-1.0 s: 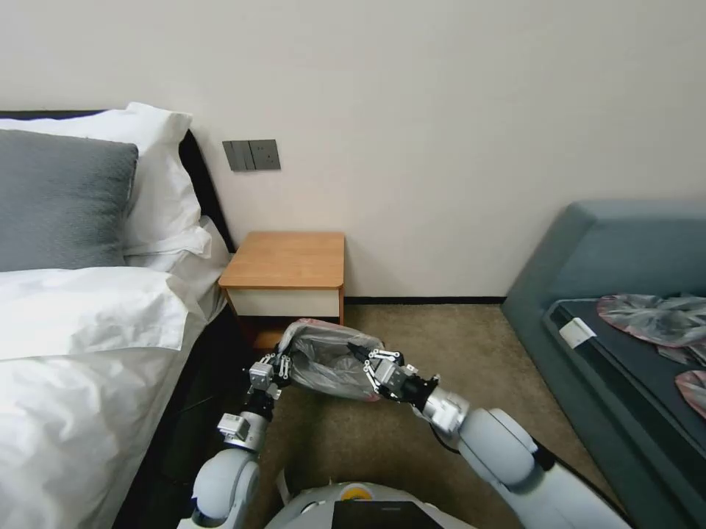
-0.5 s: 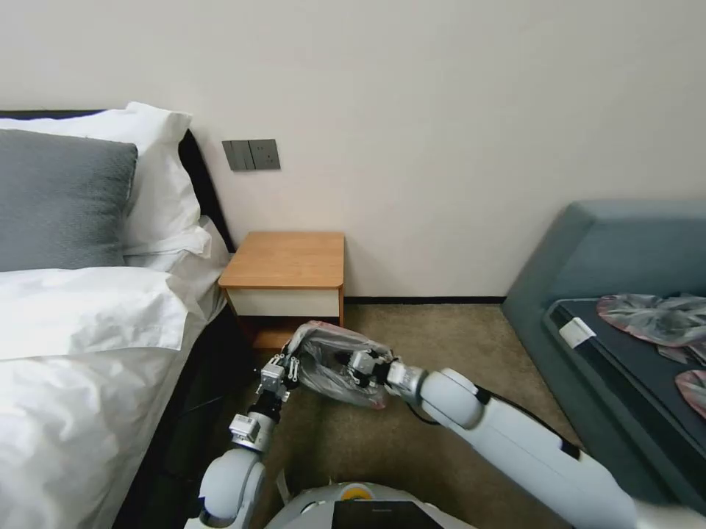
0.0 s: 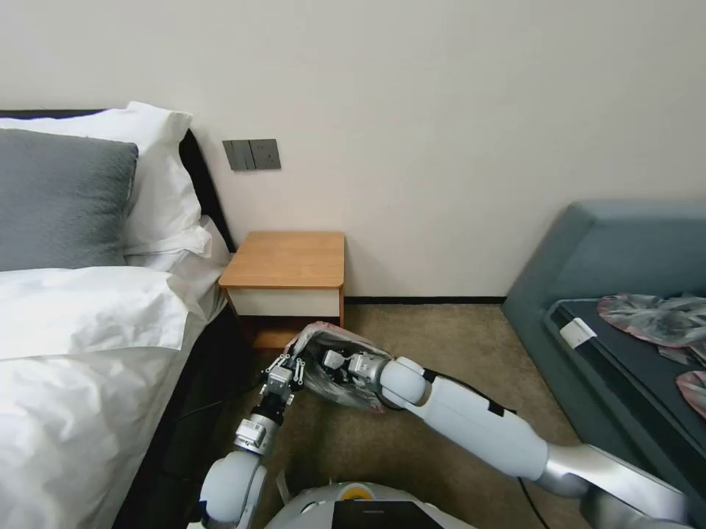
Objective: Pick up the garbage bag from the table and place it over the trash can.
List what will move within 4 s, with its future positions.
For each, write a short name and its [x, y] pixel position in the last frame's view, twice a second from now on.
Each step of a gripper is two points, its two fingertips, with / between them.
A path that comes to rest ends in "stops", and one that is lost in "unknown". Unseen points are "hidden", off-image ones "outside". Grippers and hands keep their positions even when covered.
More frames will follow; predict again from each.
translucent garbage bag: [341, 367] [334, 359] [329, 370] [336, 385] [341, 389] [344, 386] stops
light green trash can: [339, 369] [333, 363] [328, 374] [335, 388] [340, 393] [343, 391] stops
left gripper: [293, 338]/[303, 343] [280, 346]/[290, 349] [279, 359]/[288, 360] [286, 373]/[294, 373] [283, 378]/[299, 377] [273, 375]/[304, 375] [264, 373]/[308, 373] [250, 365]/[297, 363] [238, 359]/[288, 355]
right gripper: [316, 357]/[319, 353] [332, 365]/[335, 361] [340, 332]/[357, 319] [370, 329]/[402, 317] [379, 330]/[417, 318] [376, 332]/[412, 320] [372, 335]/[408, 322] [393, 347]/[431, 338] [410, 357]/[449, 352]

